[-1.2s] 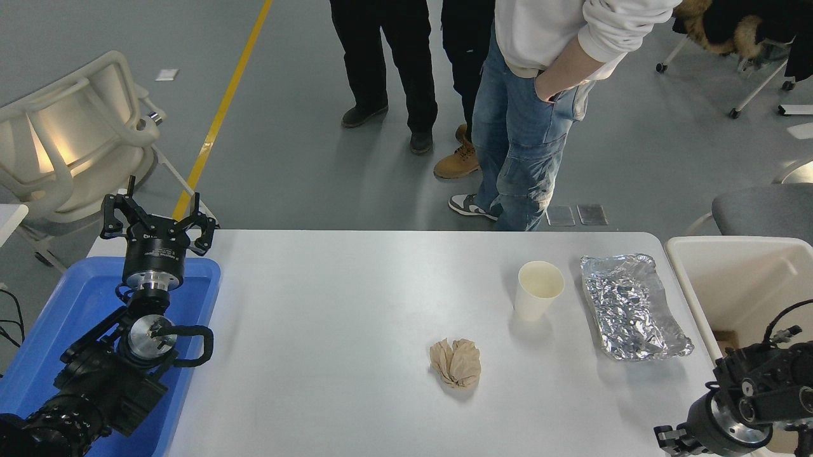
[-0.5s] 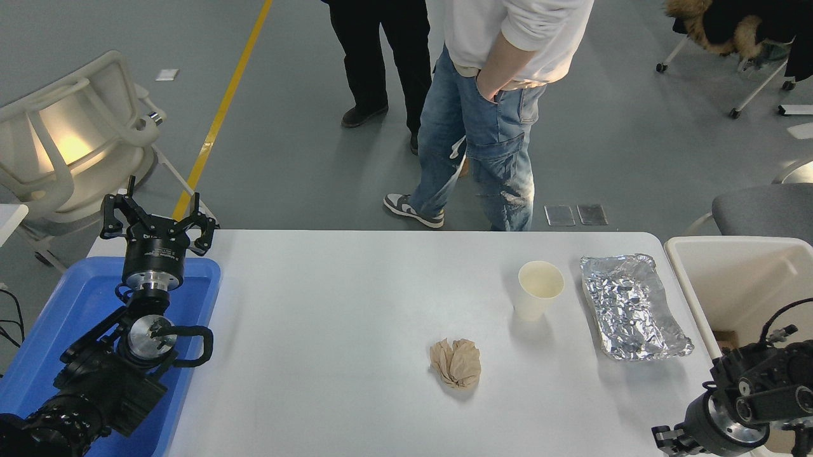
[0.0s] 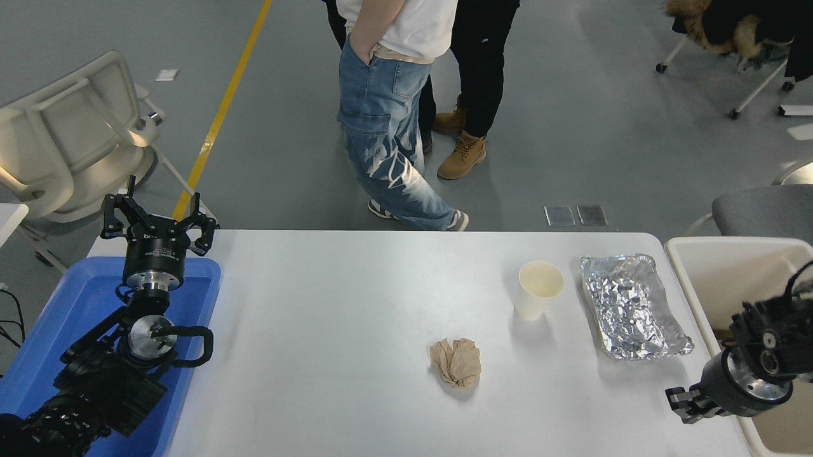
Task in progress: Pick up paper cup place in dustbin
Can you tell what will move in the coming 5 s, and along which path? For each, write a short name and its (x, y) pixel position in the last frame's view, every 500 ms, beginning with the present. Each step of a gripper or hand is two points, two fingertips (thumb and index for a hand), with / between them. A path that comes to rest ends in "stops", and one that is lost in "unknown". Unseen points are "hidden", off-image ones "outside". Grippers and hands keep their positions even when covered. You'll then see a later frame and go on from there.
white paper cup: (539, 289) (539, 289) (539, 289) (539, 289) (539, 289) (539, 289) (539, 289) (538, 289) (534, 289) (564, 269) (613, 246)
grey and white office chair: (79, 152) (79, 152) (79, 152) (79, 152) (79, 152) (79, 152) (79, 152) (79, 152) (85, 151) (116, 142) (158, 126)
left hand: outside outside outside outside outside outside (98, 10)/(90, 20) (107, 76)/(79, 68) (121, 64)/(97, 58) (154, 36)/(138, 32) (177, 15)/(169, 11)
robot's right gripper: (663, 420)/(721, 419) (675, 368)/(739, 368) (679, 298)/(748, 294) (673, 243)/(746, 234) (647, 229)/(712, 221) (580, 236)/(635, 234) (543, 265)/(590, 264) (547, 288)/(559, 288) (549, 291)/(549, 291) (590, 259)/(590, 259) (626, 232)/(626, 232)

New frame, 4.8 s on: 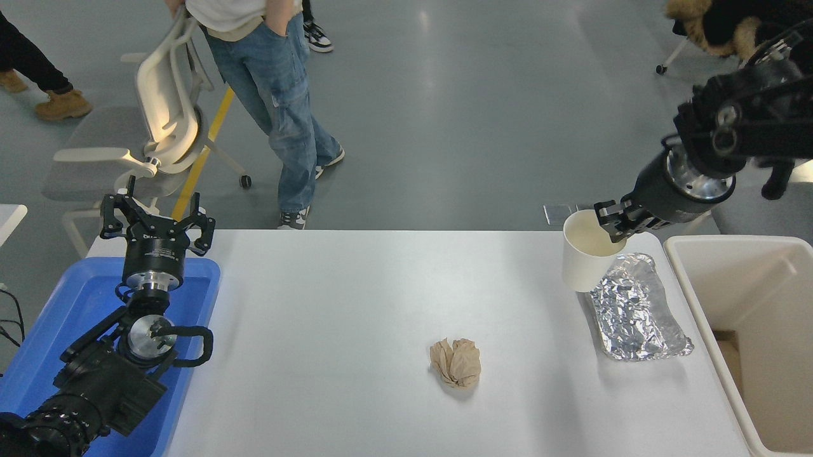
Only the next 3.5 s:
white paper cup: (591, 249) (645, 241) hidden hidden (777, 320) (748, 340) hidden hidden
grey and white office chair: (142, 135) (180, 114) (180, 102) (173, 100) (167, 105) (171, 106) (187, 106) (197, 109)
right hand: outside outside outside outside outside outside (748, 3)/(760, 6) (767, 10)/(774, 28)
robot's right gripper: (618, 237)/(618, 237) (671, 226)/(671, 226) outside outside (799, 335)/(799, 335) (755, 332)/(805, 370) (775, 308)/outside (728, 303)/(797, 305)

